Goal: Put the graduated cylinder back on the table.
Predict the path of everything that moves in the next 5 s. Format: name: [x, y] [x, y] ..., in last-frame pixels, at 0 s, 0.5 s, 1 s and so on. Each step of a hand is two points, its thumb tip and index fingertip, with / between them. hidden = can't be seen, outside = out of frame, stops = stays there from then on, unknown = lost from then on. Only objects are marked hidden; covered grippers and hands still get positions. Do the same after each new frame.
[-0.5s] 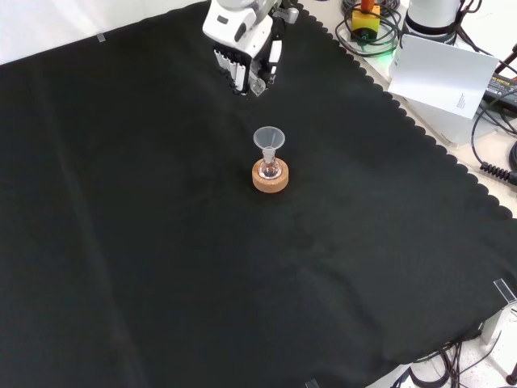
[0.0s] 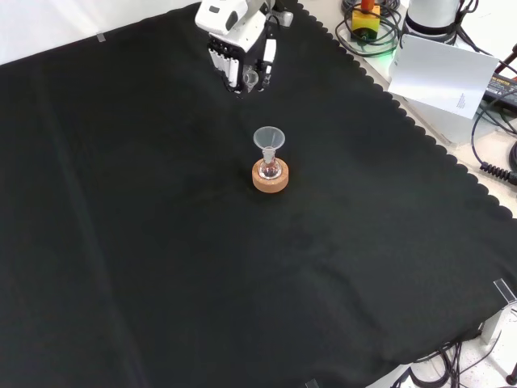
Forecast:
clear graduated cylinder: [250, 79] [235, 88] [219, 97] [211, 105] [209, 111] [207, 116] [206, 121] [205, 124] stops
white five-fingered robot hand: [261, 88]/[239, 92] [245, 96]/[224, 99] [230, 104]/[208, 106] [222, 112]/[201, 113] [220, 118]/[199, 120] [217, 125]/[197, 127] [216, 130]/[196, 132] [215, 133]/[195, 135] [215, 136]/[194, 137] [216, 137]/[192, 138] [216, 134]/[188, 137]

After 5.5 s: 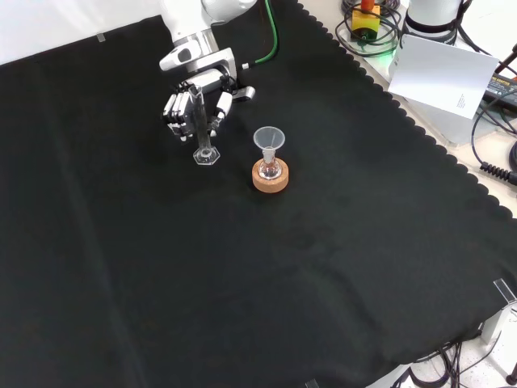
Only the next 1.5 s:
white five-fingered robot hand: [212, 134]/[183, 138] [213, 132]/[177, 135] [214, 116]/[162, 115] [216, 95]/[148, 87]

